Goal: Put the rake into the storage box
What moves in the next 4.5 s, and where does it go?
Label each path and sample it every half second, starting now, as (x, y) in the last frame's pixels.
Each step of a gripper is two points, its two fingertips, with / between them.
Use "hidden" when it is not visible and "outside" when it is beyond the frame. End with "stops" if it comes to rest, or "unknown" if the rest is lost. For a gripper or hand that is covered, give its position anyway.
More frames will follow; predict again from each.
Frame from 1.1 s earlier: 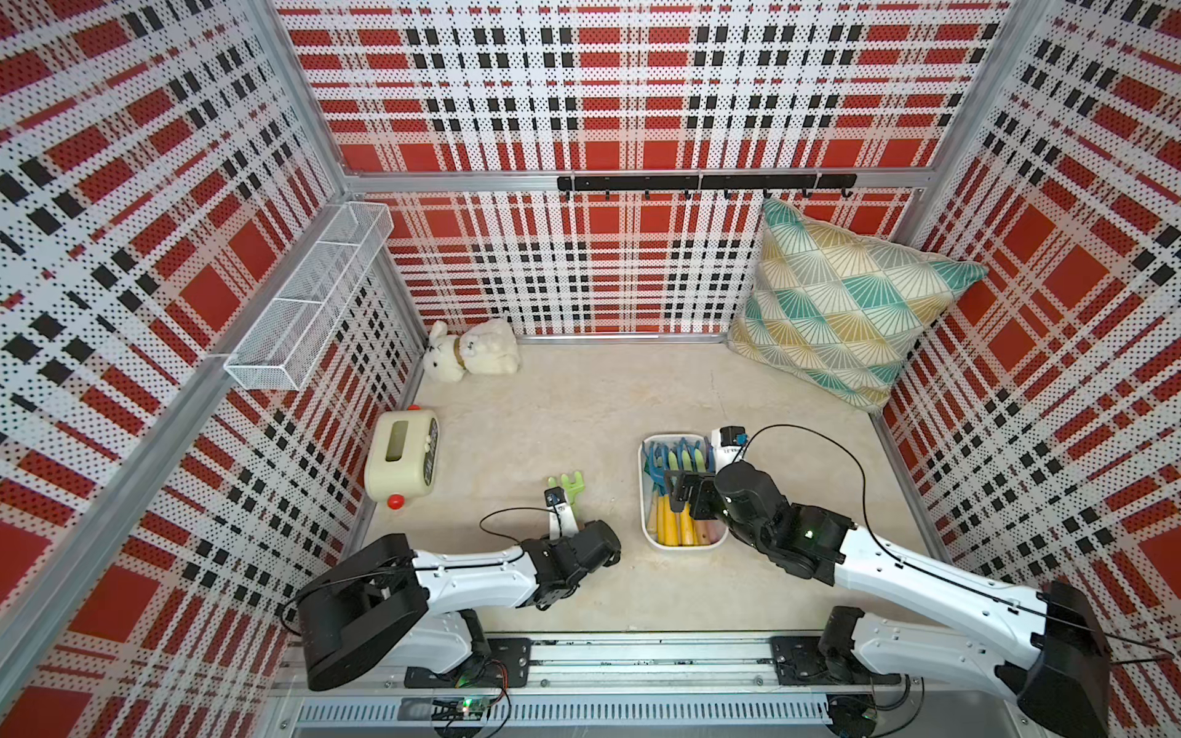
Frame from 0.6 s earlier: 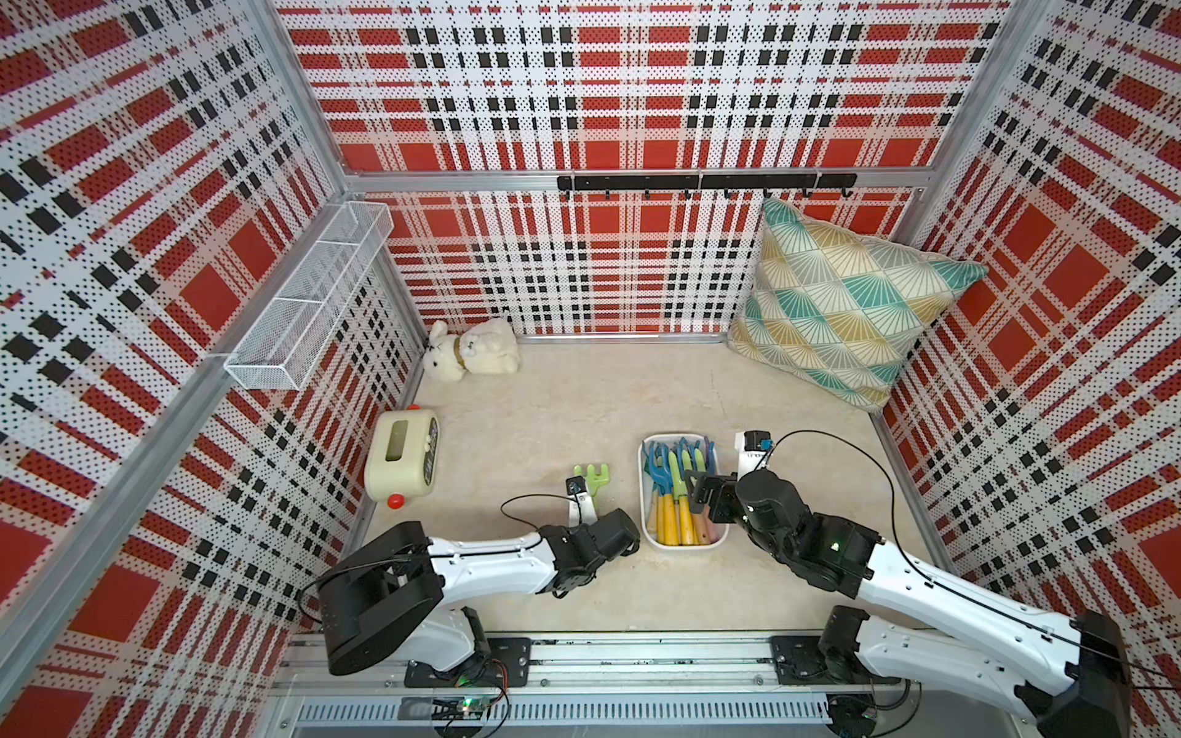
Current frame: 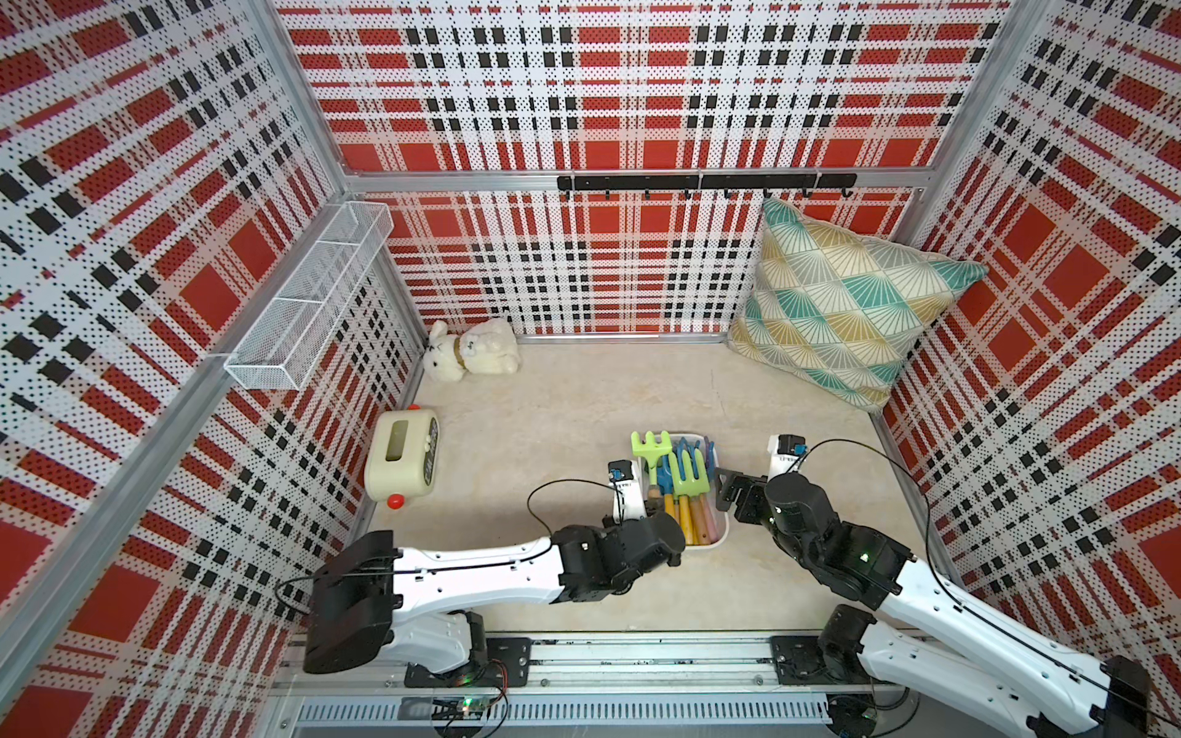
robot's left gripper: (647, 504)/(660, 502) (661, 507)/(672, 505) (658, 509)/(685, 505) (619, 477)/(666, 468) (519, 428)/(564, 413) (442, 458)/(488, 440) (451, 453)/(498, 443) (458, 427)/(506, 421) (456, 429)/(503, 421) unknown
robot's right gripper: (717, 471)/(762, 479) (719, 475)/(764, 483) (715, 478)/(760, 486) (710, 476)/(754, 479) (712, 424)/(764, 423) (784, 432)/(833, 442) (792, 439)/(840, 451) (777, 427)/(824, 432) (773, 426)/(820, 429) unknown

